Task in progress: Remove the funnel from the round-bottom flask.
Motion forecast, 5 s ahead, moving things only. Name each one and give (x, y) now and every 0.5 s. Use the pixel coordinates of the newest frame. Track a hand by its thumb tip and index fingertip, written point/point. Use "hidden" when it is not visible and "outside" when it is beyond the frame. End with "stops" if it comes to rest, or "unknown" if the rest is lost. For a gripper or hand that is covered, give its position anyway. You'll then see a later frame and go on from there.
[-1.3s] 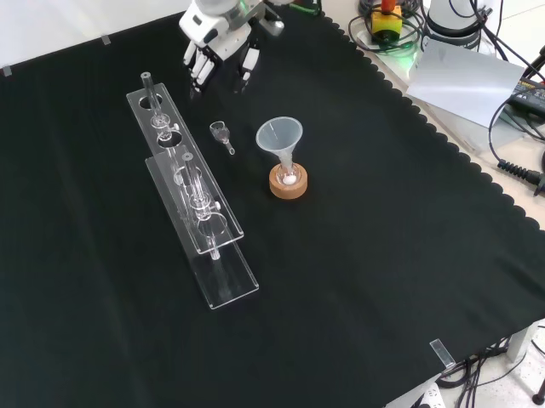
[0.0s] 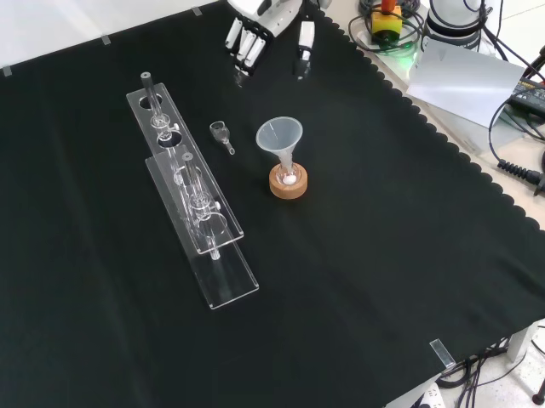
translucent plastic funnel: (280, 141) (280, 141) (280, 141) (280, 141) (280, 141) (280, 141) (281, 141) (282, 140) (283, 136) (283, 122) (285, 106)
white five-fingered robot hand: (300, 78)/(240, 84) (312, 91)/(249, 106) (315, 103)/(253, 125) (314, 115)/(253, 141) (313, 125)/(251, 152) (316, 125)/(255, 156) (317, 128)/(258, 162) (315, 128)/(259, 163) (313, 126)/(259, 160) (313, 113)/(258, 146) (316, 99)/(258, 130)

